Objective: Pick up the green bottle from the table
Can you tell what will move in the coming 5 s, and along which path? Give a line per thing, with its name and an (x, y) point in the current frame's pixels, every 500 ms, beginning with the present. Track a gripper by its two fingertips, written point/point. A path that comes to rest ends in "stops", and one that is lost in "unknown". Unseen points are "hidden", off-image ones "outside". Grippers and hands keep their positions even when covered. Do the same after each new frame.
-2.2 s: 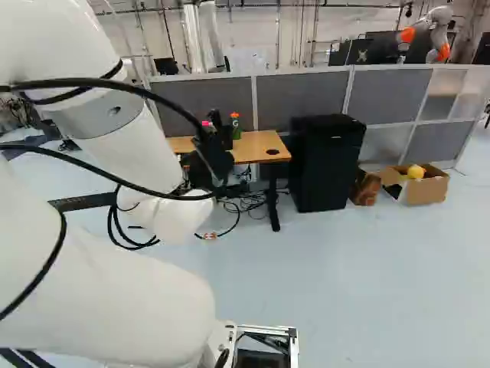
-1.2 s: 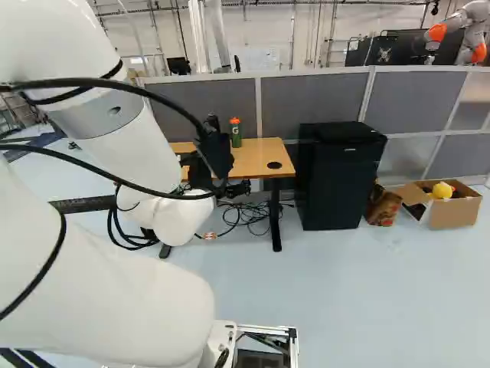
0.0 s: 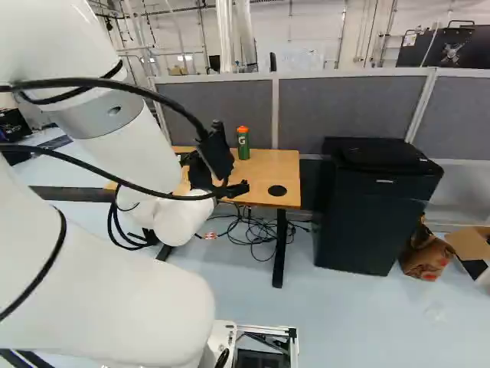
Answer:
green bottle with orange cap: (243, 143) (243, 148) (242, 152) (242, 153) (242, 153) (242, 153) (242, 153) hidden hidden hidden hidden
black robot gripper: (208, 176)/(247, 182) (210, 175)/(247, 182) (211, 174)/(248, 181) (217, 171)/(252, 177) (225, 166)/(259, 171) (232, 160)/(264, 165) (238, 155)/(268, 161) (239, 151)/(267, 156) (237, 149)/(264, 153) (235, 148)/(260, 152) (234, 148)/(257, 151)

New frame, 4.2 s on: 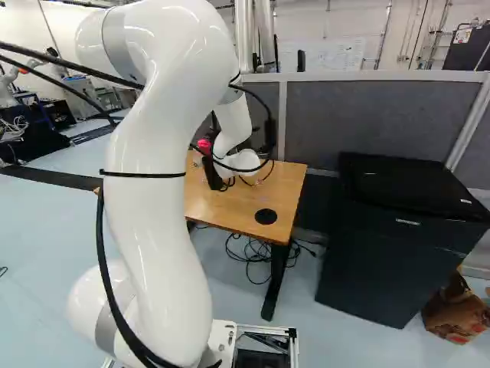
black robot gripper: (236, 148)/(262, 152) (235, 148)/(259, 152) (234, 147)/(256, 151) (233, 147)/(253, 151) (236, 144)/(254, 147) (240, 140)/(255, 143) (243, 137)/(256, 140) (244, 138)/(258, 141) (246, 138)/(260, 141) (246, 139)/(261, 142) (244, 143)/(260, 146)

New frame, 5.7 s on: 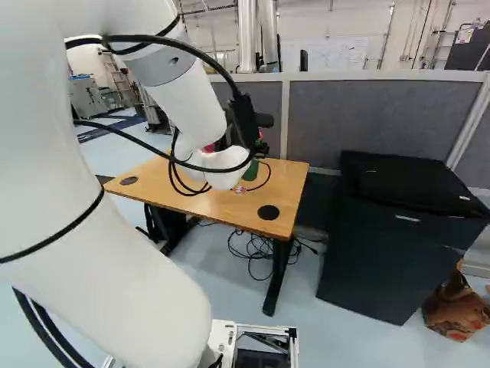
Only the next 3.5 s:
green bottle with orange cap: (250, 158) (250, 159) (250, 159) (242, 167) (235, 176) (229, 185) (224, 195) (224, 195)
black robot gripper: (242, 146)/(259, 149) (242, 147)/(259, 150) (242, 147)/(259, 150) (234, 155)/(252, 158) (227, 163)/(245, 166) (221, 172)/(239, 175) (215, 181)/(234, 184) (215, 181)/(234, 185)

